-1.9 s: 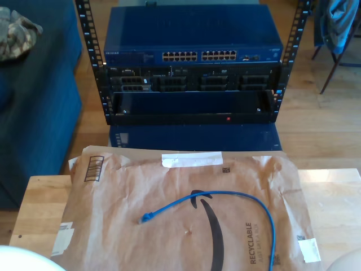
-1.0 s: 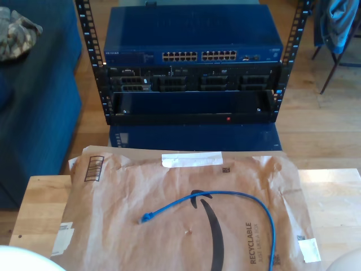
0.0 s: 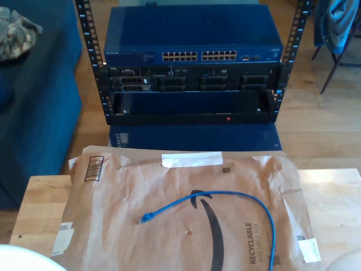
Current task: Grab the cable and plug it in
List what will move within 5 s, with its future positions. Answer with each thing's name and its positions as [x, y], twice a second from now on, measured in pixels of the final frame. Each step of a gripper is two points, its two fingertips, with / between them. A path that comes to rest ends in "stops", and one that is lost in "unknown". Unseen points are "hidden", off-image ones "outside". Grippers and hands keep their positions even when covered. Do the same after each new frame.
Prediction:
blue ethernet cable: [243, 195] [243, 195] [243, 195] [243, 195] [243, 195] [243, 195] [243, 195] [243, 194] [243, 194] [242, 198] [285, 196]
robot's left gripper: outside outside outside outside [14, 231]/[30, 191] [48, 226]/[59, 190] [53, 237]/[61, 202] [55, 241]/[62, 207] [55, 241]/[62, 207] [55, 240]/[61, 206] [95, 224]/[101, 191]
robot's right gripper: outside outside outside [360, 172]/outside [263, 140]/[275, 173] [183, 158]/[195, 190] [159, 196]/[174, 226] [156, 200]/[170, 227] [158, 205]/[168, 226] [157, 203]/[159, 206] [210, 175]/[211, 178]

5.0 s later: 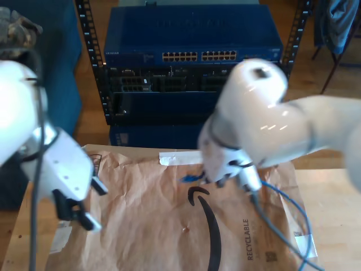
blue ethernet cable: [285, 196] [326, 187] [326, 165] [331, 158] [333, 157] [328, 159] [320, 156] [312, 154] [312, 157] stops
robot's left gripper: [95, 224]/[101, 191] [127, 200]/[135, 166] [149, 164]/[156, 130] [166, 126]/[173, 88] [188, 90]/[196, 47] [212, 66]/[219, 21] [213, 62]/[216, 23] [211, 63]/[215, 24] [210, 58]/[213, 29] [202, 47]/[204, 29] [209, 34]/[210, 19]
robot's right gripper: [210, 175]/[211, 178] [256, 141]/[256, 144] [270, 97]/[269, 100] [277, 52]/[276, 55] [276, 49]/[275, 52] [271, 58]/[270, 61] [269, 49]/[268, 52] [236, 52]/[236, 55] [233, 59]/[233, 62] stops

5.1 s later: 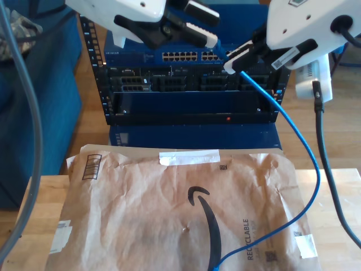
blue ethernet cable: [314, 159] [315, 159] [315, 159] [308, 158] [284, 152] [288, 143] [286, 138] [277, 140] [271, 142] [279, 135] [281, 136]
robot's left gripper: [207, 34]/[208, 18] [204, 37]/[205, 23] [205, 43]/[205, 32] [206, 40]/[206, 34] [197, 40]/[197, 35] [176, 34]/[177, 31] [159, 17]/[162, 17] [143, 12]/[146, 13] [141, 12]/[145, 12] [138, 7]/[142, 8] [138, 8]/[143, 9]
robot's right gripper: [232, 62]/[232, 65] [233, 63]/[233, 66] [232, 63]/[232, 66] [232, 63]/[231, 66] [247, 12]/[244, 63] outside/[266, 51] outside/[228, 19] outside/[182, 55] outside/[176, 36] outside/[175, 26] outside/[166, 31]

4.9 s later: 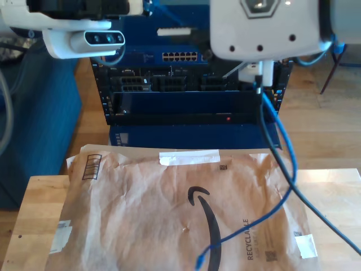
blue ethernet cable: [285, 135] [268, 137] [316, 118] [319, 127] [347, 151] [355, 161] [355, 160] [356, 163] [356, 165] [356, 163] [349, 147]
robot's left gripper: [138, 8]/[143, 9] [139, 8]/[143, 9] [139, 10]/[144, 11] outside/[144, 2] [80, 97]/[79, 87] outside/[0, 165] outside outside outside outside outside
robot's right gripper: outside/[168, 28] outside/[163, 28] [160, 3]/[161, 15] [156, 18]/[156, 27] [234, 82]/[233, 87] [252, 140]/[252, 145] [249, 141]/[249, 144] [250, 149]/[250, 153] [253, 163]/[253, 167] [250, 156]/[251, 160] [238, 139]/[238, 142]

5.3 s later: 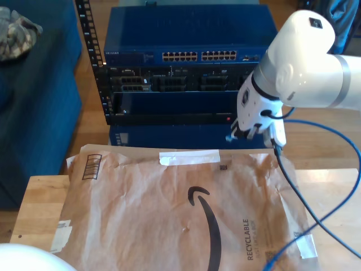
blue ethernet cable: [345, 138] [336, 124] [333, 113] [340, 117] [339, 126] [327, 125] [315, 121] [308, 119] [307, 118] stops
robot's right gripper: [237, 127]/[237, 131] [231, 81]/[231, 85] [228, 58]/[228, 62] [239, 69]/[239, 74] [238, 59]/[238, 64] [234, 69]/[233, 73] [236, 68]/[235, 71] [238, 66]/[237, 69] [237, 65]/[237, 68] [235, 63]/[235, 66] [233, 61]/[233, 64]

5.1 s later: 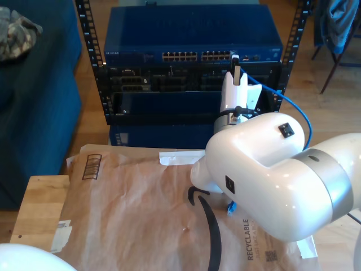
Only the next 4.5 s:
blue ethernet cable: [305, 116] [304, 115] [304, 115] [304, 116] [303, 115] [303, 114] [306, 112] [285, 125] [281, 135] [280, 137]
robot's right gripper: [233, 61]/[233, 64] [235, 59]/[234, 62] [234, 59]/[233, 62] [234, 61]/[233, 64] [232, 58]/[232, 61] [231, 57]/[230, 60] [233, 63]/[232, 75] [251, 54]/[248, 70] [327, 63]/[327, 91] outside

